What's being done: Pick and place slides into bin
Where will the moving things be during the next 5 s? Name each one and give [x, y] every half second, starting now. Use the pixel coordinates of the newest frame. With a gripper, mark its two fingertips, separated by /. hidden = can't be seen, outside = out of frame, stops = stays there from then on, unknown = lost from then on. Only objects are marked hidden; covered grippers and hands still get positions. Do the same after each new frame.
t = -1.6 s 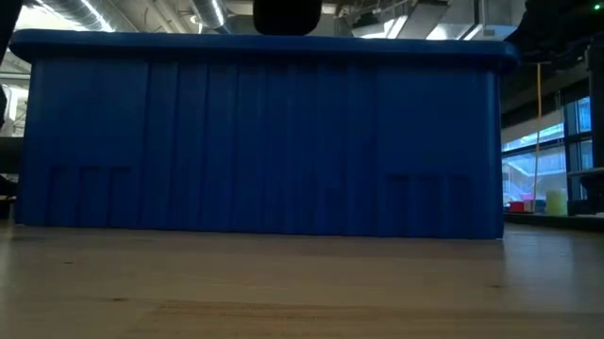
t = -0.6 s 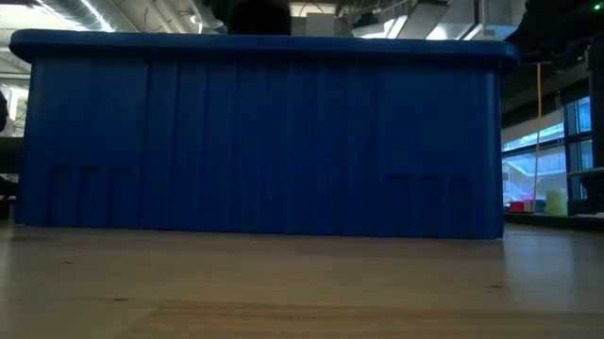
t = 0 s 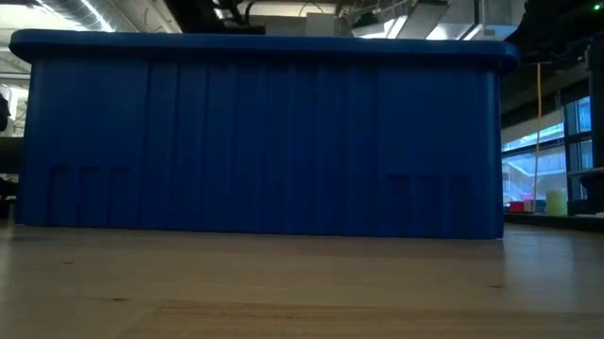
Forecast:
left gripper: [231, 92]/[254, 89] [225, 105]/[248, 103] [219, 119]/[243, 116] [212, 132]/[237, 130] [208, 138]/[233, 136] [202, 133]/[247, 131] [198, 131]/[254, 128] [194, 129]/[257, 126] [196, 106]/[258, 104] [183, 80]/[242, 78] [161, 59]/[218, 59]

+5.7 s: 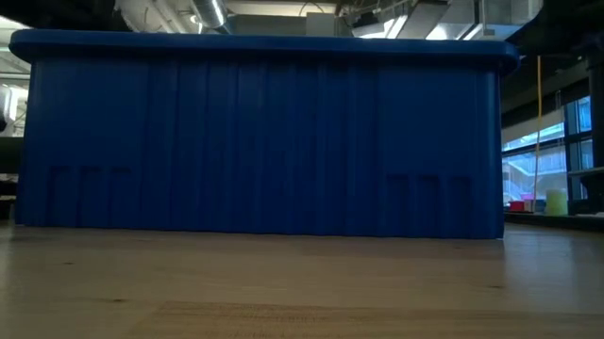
left gripper: [87, 61]/[142, 61] [61, 79]/[112, 79] [48, 89]/[99, 89] [39, 104]/[88, 104] [36, 120]/[83, 120] [36, 132]/[81, 132] stops
right gripper: [466, 70]/[494, 72] [468, 74]/[496, 76] [468, 74]/[496, 76] [468, 75]/[496, 76] [466, 77]/[495, 79] [461, 87]/[491, 89] [452, 108]/[483, 110] [444, 124]/[476, 125] [441, 130]/[473, 132] [439, 136]/[471, 138] [439, 137]/[471, 139]

